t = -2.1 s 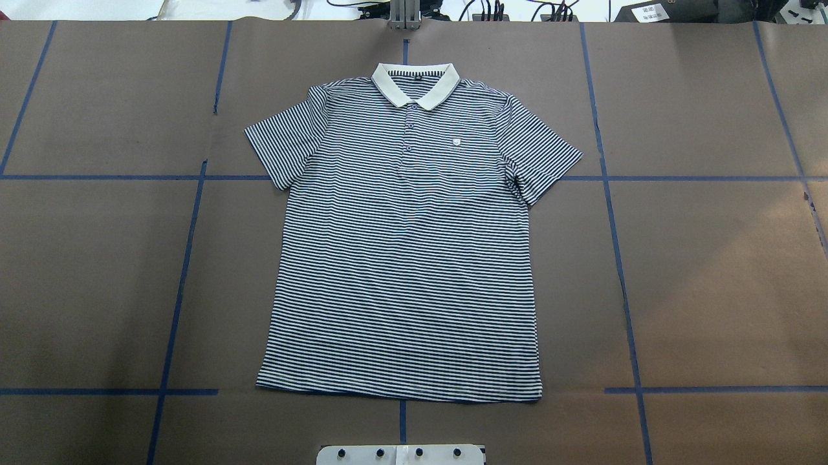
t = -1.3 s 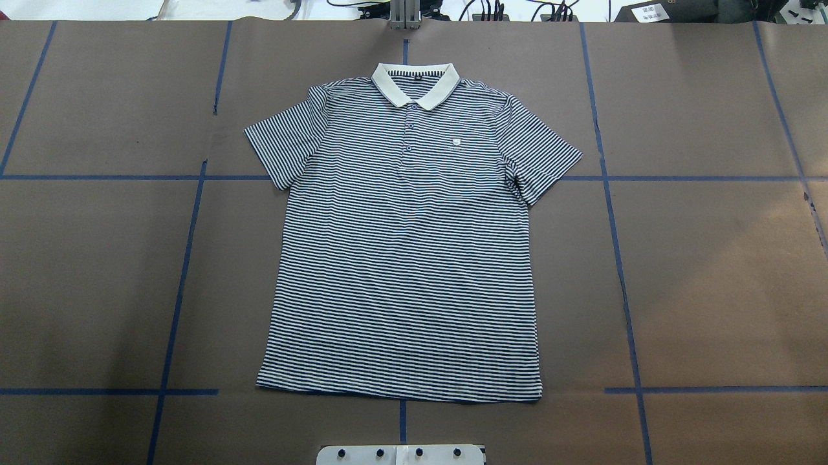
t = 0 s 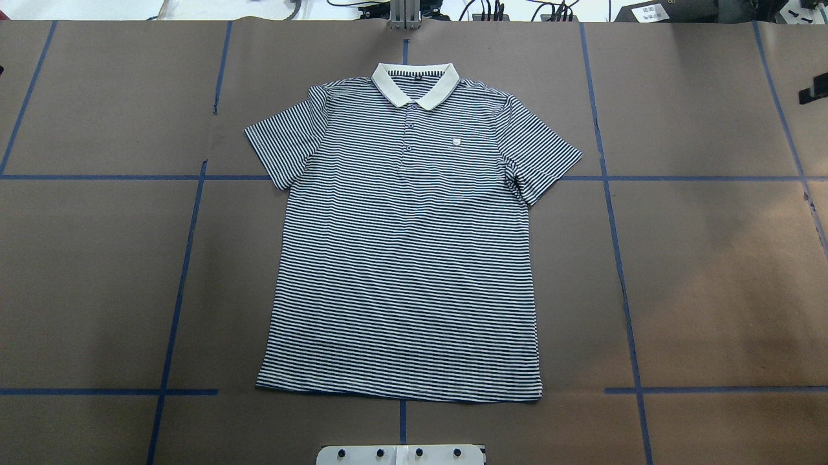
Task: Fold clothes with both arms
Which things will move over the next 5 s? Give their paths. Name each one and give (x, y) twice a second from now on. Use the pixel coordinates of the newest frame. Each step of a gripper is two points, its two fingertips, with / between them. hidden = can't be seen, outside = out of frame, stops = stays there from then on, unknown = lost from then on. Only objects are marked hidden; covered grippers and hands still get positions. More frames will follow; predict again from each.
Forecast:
robot's left gripper: outside/(0, 72) outside/(14, 74) outside/(15, 73) outside/(16, 73) outside/(17, 73) outside/(19, 72) outside/(21, 72) outside/(21, 72) outside/(21, 72) outside/(22, 73) (9, 40)/(40, 79)
robot's right gripper: (796, 99)/outside (638, 84)/(674, 94) (578, 111)/(603, 118) (566, 134)/(590, 140) (563, 145)/(587, 151) (566, 147)/(580, 150) (561, 141)/(561, 141) (508, 123)/(508, 123) (458, 119)/(458, 119) (442, 124)/(452, 129) (433, 117)/(473, 133)

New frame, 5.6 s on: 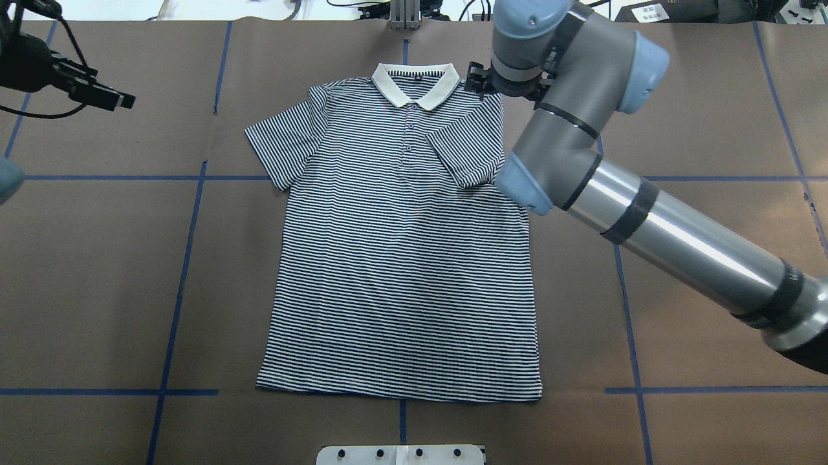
robot's left gripper: (100, 78)/(135, 103) (180, 98)/(216, 104) (232, 122)/(254, 121) (244, 130)/(265, 129) (243, 128)/(263, 128) (239, 128)/(260, 128) (243, 127)/(259, 127) (251, 127)/(255, 127) (268, 117)/(268, 117) (302, 114)/(303, 114) (362, 143)/(363, 143)
robot's right gripper: (486, 97)/(534, 104) (573, 97)/(620, 97) (612, 102)/(657, 101) stops

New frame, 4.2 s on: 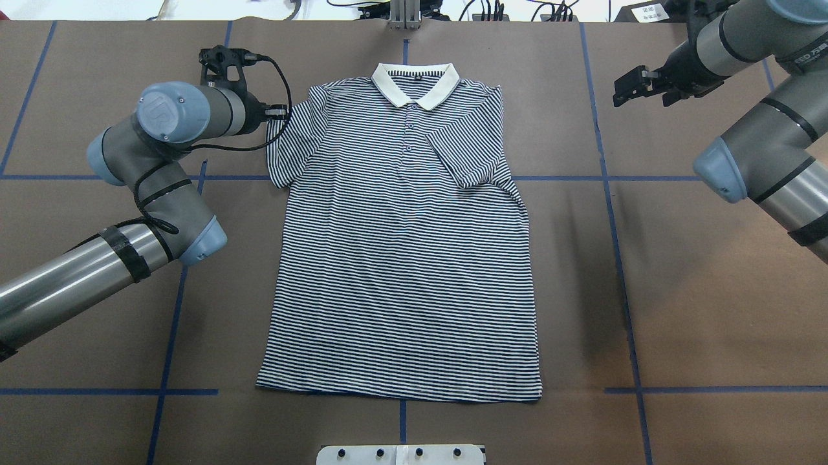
robot's left gripper: (276, 112)/(276, 112) (323, 124)/(323, 124) (369, 146)/(370, 146) (360, 147)/(386, 148) (337, 148)/(382, 157) (300, 188)/(346, 200) (280, 273)/(325, 280) (250, 339)/(284, 341) (246, 363)/(277, 364) (252, 376)/(278, 377) (254, 377)/(278, 377)
robot's right gripper: (615, 103)/(661, 102) (615, 102)/(661, 102) (615, 101)/(660, 101) (614, 100)/(659, 101) (590, 112)/(636, 119) (550, 214)/(600, 226) (512, 308)/(563, 325) (512, 319)/(562, 337) stops

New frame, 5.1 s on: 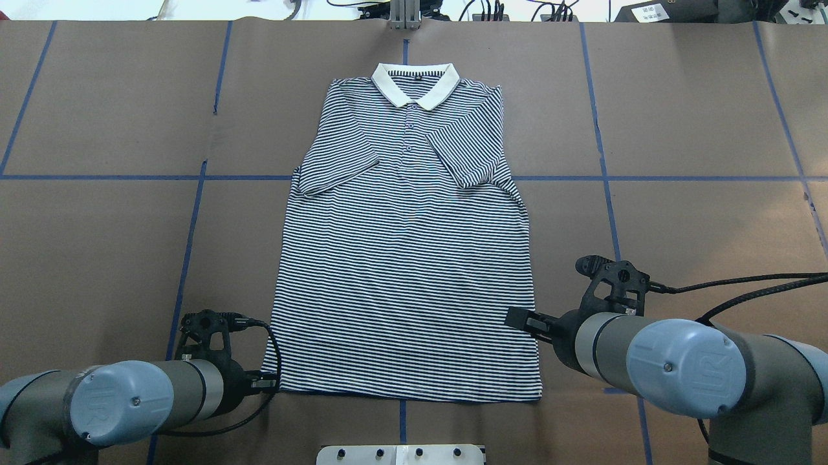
robot's left gripper: (254, 377)/(278, 377) (254, 377)/(277, 378) (257, 378)/(280, 378) (263, 377)/(283, 377) (266, 374)/(281, 374) (272, 371)/(273, 371) (275, 369)/(276, 369) (281, 368)/(283, 368) stops
robot's right gripper: (515, 319)/(565, 337) (515, 319)/(566, 337) (515, 319)/(566, 337) (515, 319)/(566, 338) (515, 319)/(566, 337) (516, 319)/(567, 338) (523, 340)/(563, 358) (522, 362)/(559, 379) (521, 386)/(556, 402) (524, 394)/(554, 408) (525, 394)/(551, 407)

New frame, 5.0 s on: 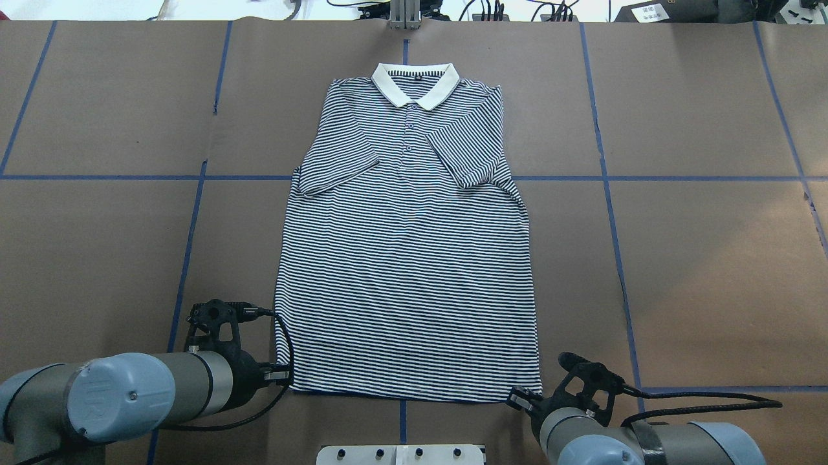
striped polo shirt: (406, 242) (407, 242) (410, 240) (411, 235) (411, 230) (411, 225) (409, 216) (407, 208) stops
robot's left gripper: (283, 369)/(284, 369) (283, 369)/(284, 369) (284, 369)/(285, 369) (258, 402)/(259, 402) (258, 378)/(259, 378) (256, 257)/(257, 258) (256, 172)/(258, 172) (273, 131)/(274, 131) (284, 122)/(285, 122) (280, 124)/(290, 126) (261, 119)/(300, 132)
robot's right gripper: (526, 394)/(550, 407) (537, 394)/(538, 394) (546, 378)/(546, 378) (594, 403)/(594, 403) (598, 379)/(599, 379) (581, 265)/(581, 265) (553, 188)/(553, 188) (524, 140)/(524, 140) (521, 128)/(521, 128) (521, 128)/(526, 130) (503, 110)/(541, 122)

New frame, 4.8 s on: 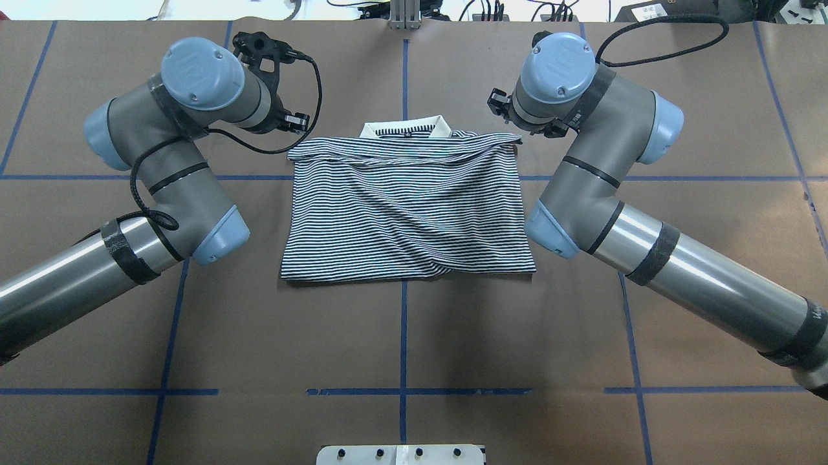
striped polo shirt: (408, 204) (408, 204) (408, 204) (408, 204) (408, 204) (408, 204) (408, 204) (408, 203) (389, 190) (367, 176) (352, 166)
robot's left gripper: (271, 122)/(297, 128) (254, 131)/(299, 147) (253, 204)/(284, 210) (269, 255)/(286, 256) (275, 266)/(293, 266) (280, 274)/(294, 274) (289, 277)/(293, 277) (285, 272)/(286, 272) (247, 208)/(248, 209) (231, 122)/(232, 122) (239, 87)/(240, 87)
robot's right gripper: (510, 120)/(531, 129) (507, 105)/(553, 117) (513, 105)/(561, 117) (518, 106)/(566, 119) (524, 109)/(571, 122) (528, 113)/(576, 126) (531, 115)/(578, 127) (531, 117)/(578, 130) stops

